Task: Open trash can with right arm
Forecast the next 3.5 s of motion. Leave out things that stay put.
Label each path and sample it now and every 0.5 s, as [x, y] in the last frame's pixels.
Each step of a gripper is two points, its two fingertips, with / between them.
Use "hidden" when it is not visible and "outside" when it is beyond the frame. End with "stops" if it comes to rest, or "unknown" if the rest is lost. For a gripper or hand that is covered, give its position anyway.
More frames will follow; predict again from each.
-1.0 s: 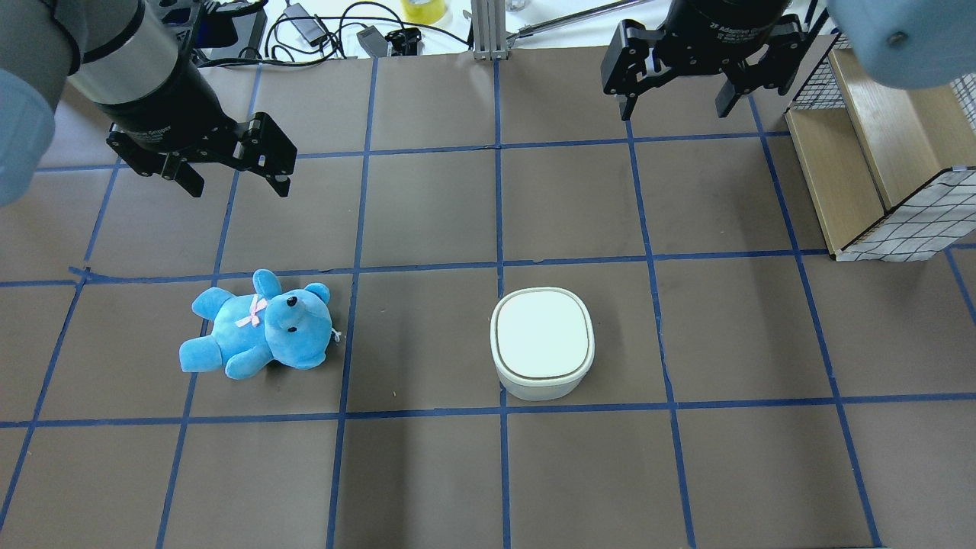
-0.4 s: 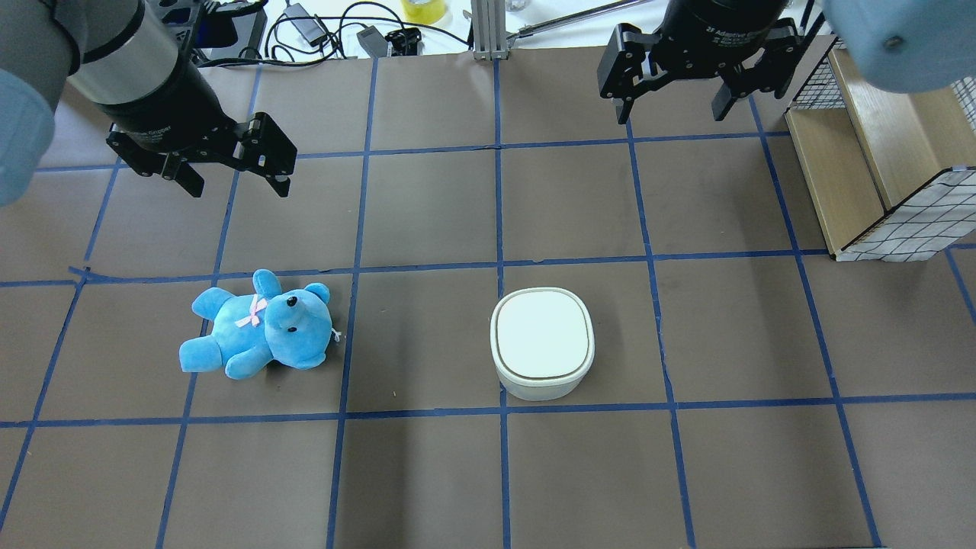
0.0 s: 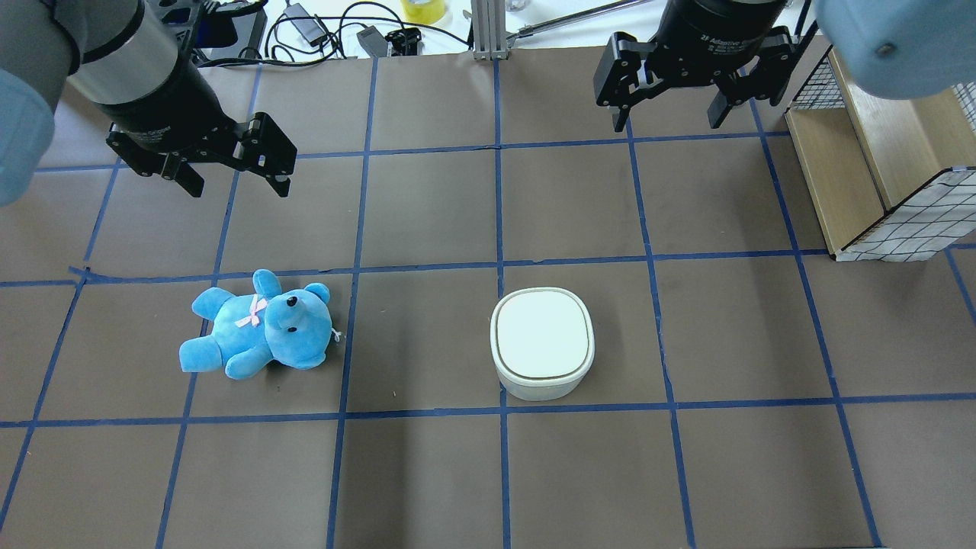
white trash can lid: [541, 332] [541, 332] [541, 333] [541, 335] [540, 336] [533, 332] [526, 328] [520, 325]
robot's right gripper: [620, 127]/[708, 124] [573, 207]/[651, 202] [575, 290]/[587, 289] [565, 327]/[565, 327] [560, 334]/[561, 334] [530, 276]/[587, 274] [569, 165]/[652, 166] [603, 132]/[687, 129]

